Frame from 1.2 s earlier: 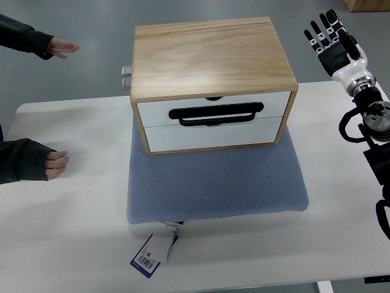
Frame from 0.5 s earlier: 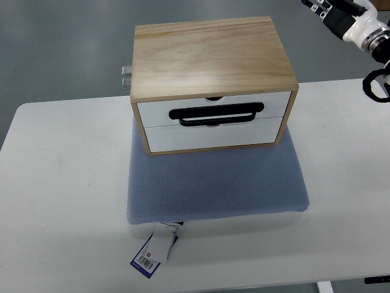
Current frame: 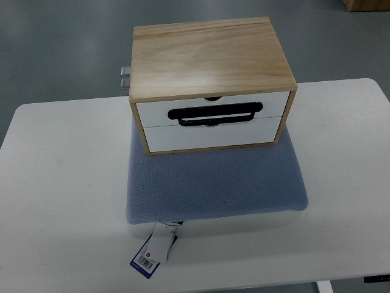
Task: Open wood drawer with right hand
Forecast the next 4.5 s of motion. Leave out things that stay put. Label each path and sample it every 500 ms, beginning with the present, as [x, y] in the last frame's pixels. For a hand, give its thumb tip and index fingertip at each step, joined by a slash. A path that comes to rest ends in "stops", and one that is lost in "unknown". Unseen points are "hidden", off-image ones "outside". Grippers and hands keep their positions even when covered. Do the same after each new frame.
white-fronted wooden drawer with black handle: [212, 94] [212, 94] [212, 94] [212, 94] [212, 94] [213, 101] [214, 117] [216, 133] [216, 139] [216, 139]
black and white robot hand: outside [202, 109]/[168, 70] [208, 120]/[177, 84] [217, 138]/[192, 106] [223, 148]/[200, 117] [225, 161]/[202, 130] [226, 182]/[196, 150] [225, 202]/[187, 172] [213, 203]/[171, 176] outside

